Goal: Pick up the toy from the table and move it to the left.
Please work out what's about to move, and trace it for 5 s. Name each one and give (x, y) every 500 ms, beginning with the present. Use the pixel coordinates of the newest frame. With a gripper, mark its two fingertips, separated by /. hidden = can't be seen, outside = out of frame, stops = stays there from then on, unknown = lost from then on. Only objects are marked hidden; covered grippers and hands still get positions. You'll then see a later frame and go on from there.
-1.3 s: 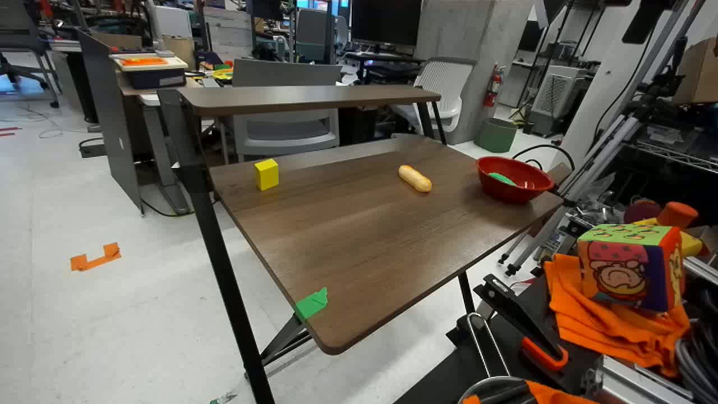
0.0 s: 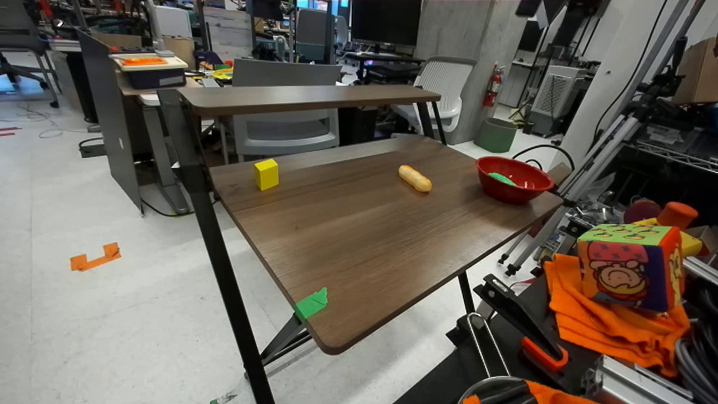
toy bread roll: (415, 178) (415, 178) (415, 178) (415, 178) (415, 178) (413, 178) (406, 174) (387, 168) (365, 205) (359, 238) (359, 238)
gripper: (562, 45)/(530, 18) (485, 84)/(444, 74) (451, 117)/(413, 113) (434, 142)/(397, 143) (433, 166)/(397, 172) (425, 177)/(399, 183) (414, 174)/(400, 177) (392, 162)/(377, 165) (368, 202)/(350, 208) (367, 232)/(340, 246) (386, 204)/(339, 224)

